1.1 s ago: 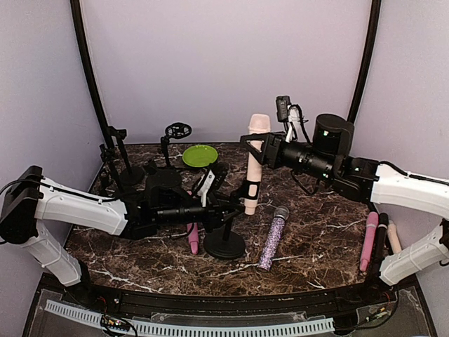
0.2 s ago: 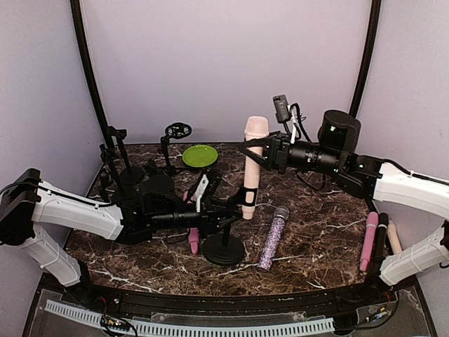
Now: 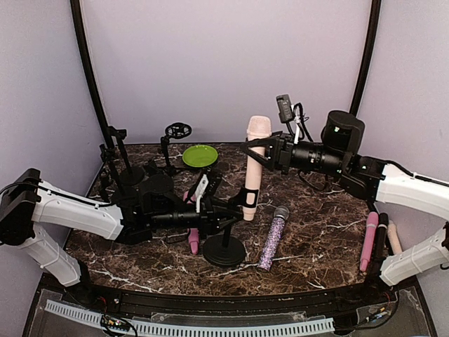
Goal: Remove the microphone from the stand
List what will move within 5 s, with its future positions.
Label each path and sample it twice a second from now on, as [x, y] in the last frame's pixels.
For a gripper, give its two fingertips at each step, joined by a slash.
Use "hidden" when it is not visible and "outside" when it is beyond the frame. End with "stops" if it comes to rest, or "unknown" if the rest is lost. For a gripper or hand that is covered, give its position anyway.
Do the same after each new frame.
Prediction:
pale peach microphone: [254, 167] [255, 166] [255, 167] [255, 168] [261, 168] [269, 152] [285, 161] [301, 178] [301, 198] [301, 214] [300, 222]
black microphone stand with clip: [229, 231] [222, 228] [220, 228] [221, 231] [221, 234] [219, 237] [222, 216] [226, 190] [223, 189] [222, 193] [223, 196]
robot's left gripper: [238, 209]/[241, 214] [234, 208]/[238, 214] [232, 209]/[236, 215] [234, 213]/[236, 218] [235, 216]/[237, 221] [231, 223]/[234, 228] [229, 207]/[233, 212] [229, 175]/[233, 179] [225, 175]/[229, 178] [225, 178]/[229, 182] [224, 174]/[233, 183]
robot's right gripper: [243, 145]/[247, 141] [248, 142]/[256, 142] [248, 144]/[257, 144] [250, 150]/[255, 146] [256, 151]/[261, 149] [267, 127]/[275, 128] [284, 125]/[293, 126] [297, 158]/[307, 159] [297, 180]/[307, 182] [297, 195]/[306, 197] [299, 201]/[308, 204]

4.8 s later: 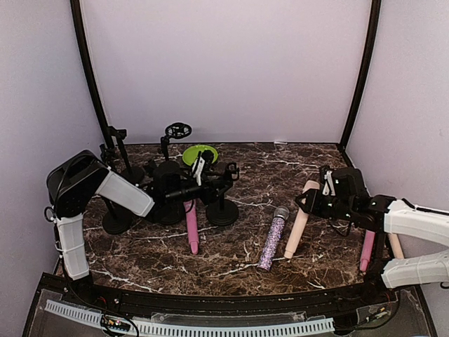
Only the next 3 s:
pale peach microphone: [300, 218] [299, 230] [297, 239] [286, 239] stops
glittery purple microphone: [274, 238] [274, 238] [274, 238] [265, 235] [259, 234] [255, 234] [254, 234]
robot's left gripper: [224, 176]/[232, 184] [223, 134]/[231, 143] [180, 144]/[190, 148] [162, 154]/[175, 158] [108, 143]/[126, 139] [59, 172]/[78, 161] [75, 198]/[95, 192]
robot's right gripper: [298, 199]/[307, 202] [296, 206]/[304, 210] [292, 218]/[300, 224] [290, 212]/[305, 223] [295, 168]/[317, 171] [343, 164]/[362, 173] [351, 175]/[372, 182]

